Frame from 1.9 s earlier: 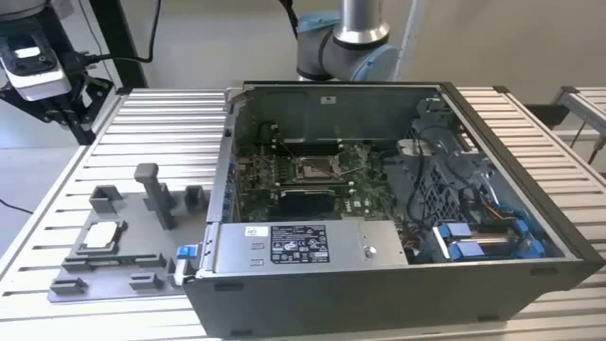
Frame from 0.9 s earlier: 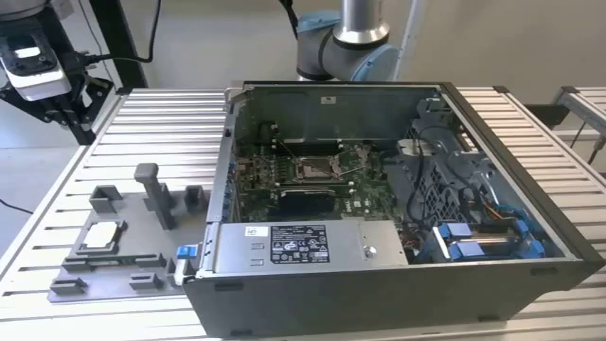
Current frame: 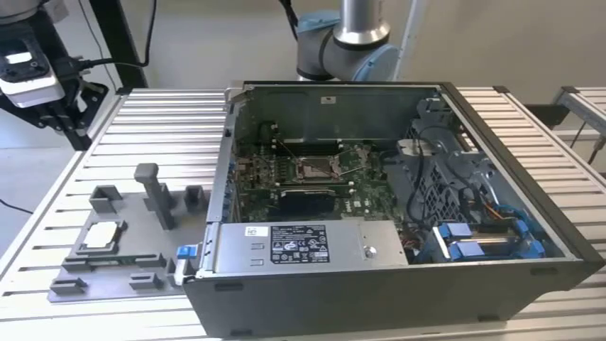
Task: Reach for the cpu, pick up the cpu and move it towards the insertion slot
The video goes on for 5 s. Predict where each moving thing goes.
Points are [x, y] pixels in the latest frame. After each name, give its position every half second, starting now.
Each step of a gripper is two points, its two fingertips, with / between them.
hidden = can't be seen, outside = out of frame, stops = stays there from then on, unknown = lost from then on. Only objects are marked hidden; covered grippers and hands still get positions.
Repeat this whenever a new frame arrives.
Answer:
gripper: [82, 142]/[82, 142] [76, 149]/[76, 149] [70, 151]/[70, 151] [67, 151]/[67, 151] [65, 152]/[65, 152] [95, 144]/[25, 145] [95, 144]/[25, 145] [95, 144]/[25, 145] [95, 144]/[25, 145] [95, 146]/[26, 146] [97, 150]/[28, 151]

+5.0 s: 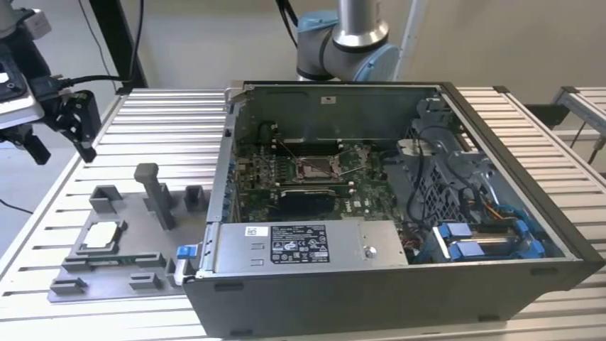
gripper: [97, 150]/[28, 151] [98, 155]/[30, 155] [100, 159]/[33, 160] [101, 163]/[36, 164] [103, 167]/[38, 169] [105, 171]/[41, 173] [107, 175]/[44, 176] [108, 178]/[46, 179] [110, 181]/[48, 183] [111, 184]/[50, 186] [112, 187]/[52, 188]

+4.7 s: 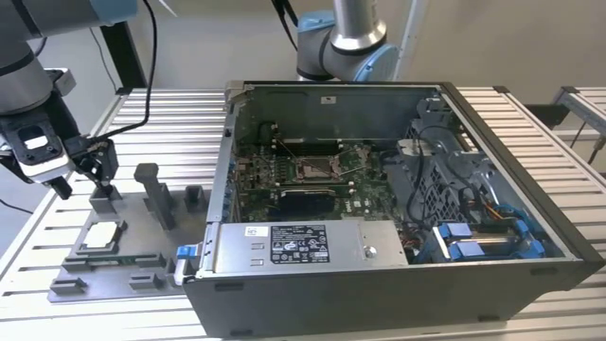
gripper: [111, 185]/[50, 187] [112, 188]/[52, 190] [113, 193]/[54, 195] [114, 199]/[55, 201] [115, 205]/[56, 207] [115, 211]/[57, 213] [117, 215]/[58, 217] [117, 217]/[60, 220] [118, 220]/[61, 222] stops

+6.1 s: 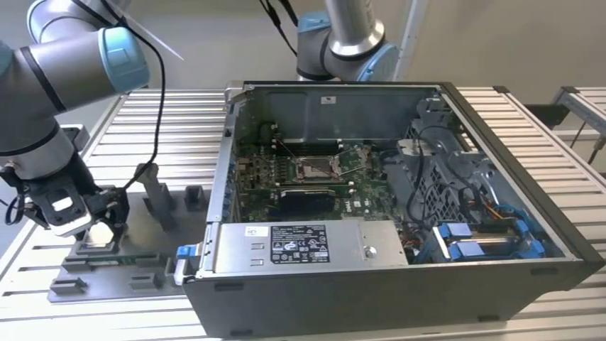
silver square CPU: [100, 234] [100, 234] [100, 234] [100, 234] [99, 232] [98, 230] [96, 228] [92, 224] [88, 219] [84, 214] [81, 209]
gripper: [120, 225]/[64, 228] [120, 225]/[64, 228] [95, 231]/[95, 231] [95, 231]/[95, 231] [95, 230]/[95, 230] [94, 228]/[94, 228] [92, 226]/[92, 226] [90, 222]/[90, 222] [87, 217]/[87, 217] [84, 213]/[84, 213] [80, 208]/[80, 208]

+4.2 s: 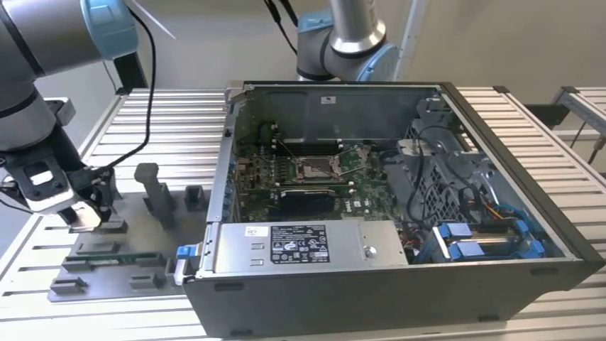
silver square CPU: [86, 217] [83, 212] [79, 206] [74, 200] [69, 194] [64, 189] [59, 182] [52, 175] [45, 166] [41, 160] [37, 155]
gripper: [85, 215]/[85, 215] [83, 211]/[83, 211] [79, 205]/[79, 205] [75, 199]/[75, 199] [71, 193]/[71, 193] [67, 187]/[67, 187] [63, 181]/[63, 181] [58, 174]/[58, 174] [51, 164]/[51, 164] [45, 155]/[45, 155] [40, 147]/[40, 147]

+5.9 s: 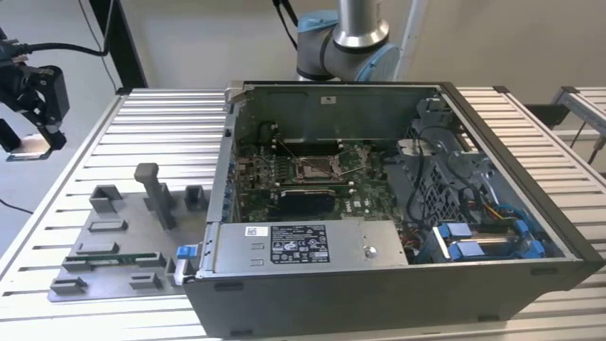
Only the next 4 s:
silver square CPU: [30, 147] [38, 147] [47, 146] [55, 146] [55, 146] [55, 145] [57, 145] [64, 145] [75, 144]
gripper: [38, 144]/[38, 144] [43, 144]/[43, 144] [53, 144]/[53, 144] [63, 144]/[63, 144] [64, 144]/[64, 144] [63, 144]/[63, 144] [64, 143]/[64, 143] [72, 143]/[72, 143] [83, 144]/[83, 144]

